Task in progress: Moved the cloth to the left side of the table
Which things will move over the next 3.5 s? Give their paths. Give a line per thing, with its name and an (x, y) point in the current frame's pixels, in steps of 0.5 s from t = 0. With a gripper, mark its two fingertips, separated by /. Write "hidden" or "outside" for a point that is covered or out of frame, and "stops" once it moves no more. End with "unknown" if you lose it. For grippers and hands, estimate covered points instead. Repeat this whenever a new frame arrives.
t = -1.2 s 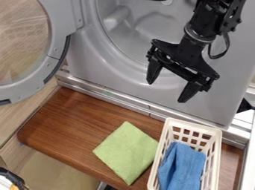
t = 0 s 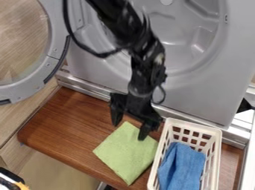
green cloth: (127, 152) (125, 151) (124, 150) (113, 146) (96, 139) (79, 133) (67, 132) (62, 138)
black robot gripper: (115, 125)/(141, 140) (112, 133)/(136, 147) (109, 141)/(132, 154) (98, 140)/(120, 153) (80, 134)/(102, 146) (63, 129)/(85, 139) (51, 124)/(73, 133) (47, 121)/(70, 130)

